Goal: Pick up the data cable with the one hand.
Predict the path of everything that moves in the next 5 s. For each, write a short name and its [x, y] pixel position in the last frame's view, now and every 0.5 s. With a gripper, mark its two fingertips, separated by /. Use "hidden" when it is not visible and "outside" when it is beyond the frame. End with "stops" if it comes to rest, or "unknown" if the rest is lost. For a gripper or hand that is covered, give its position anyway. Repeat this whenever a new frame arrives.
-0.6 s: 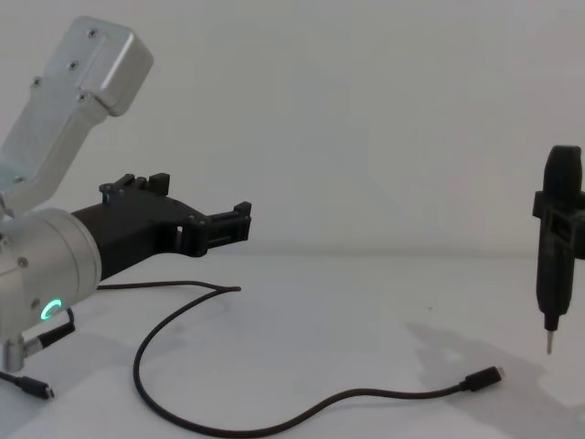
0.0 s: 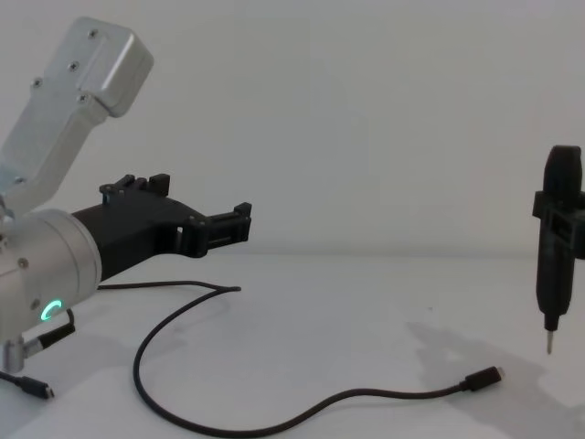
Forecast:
left gripper: [245, 215]/[163, 183] [254, 219]/[174, 186] [263, 223]/[185, 190] [271, 228]/[197, 193] [291, 275]/[229, 232] [318, 321]/[262, 276] [343, 355]/[288, 306] [359, 380]/[305, 330] [368, 396]/[316, 347] [372, 407]/[328, 363] [358, 396]/[340, 375]

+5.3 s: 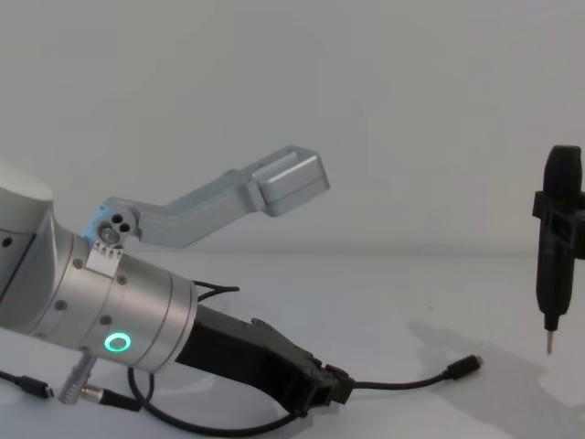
black data cable: [205, 363] [205, 362] [215, 328] [224, 299] [231, 277] [233, 269] stops
black test pen: [558, 241] [558, 239] [556, 186] [561, 134] [573, 83] [582, 44] [576, 34] [577, 33] [583, 36] [580, 43] [577, 48]
left gripper: [348, 389]/[345, 381] [348, 388]/[345, 380] [367, 318]/[363, 310] [381, 262]/[377, 254] [390, 227]/[386, 218] [394, 214]/[390, 204] stops
right gripper: [541, 206]/[572, 201] [541, 203]/[572, 198] [542, 149]/[572, 149] [549, 94]/[575, 97] [565, 36]/[583, 41] outside outside outside outside outside outside

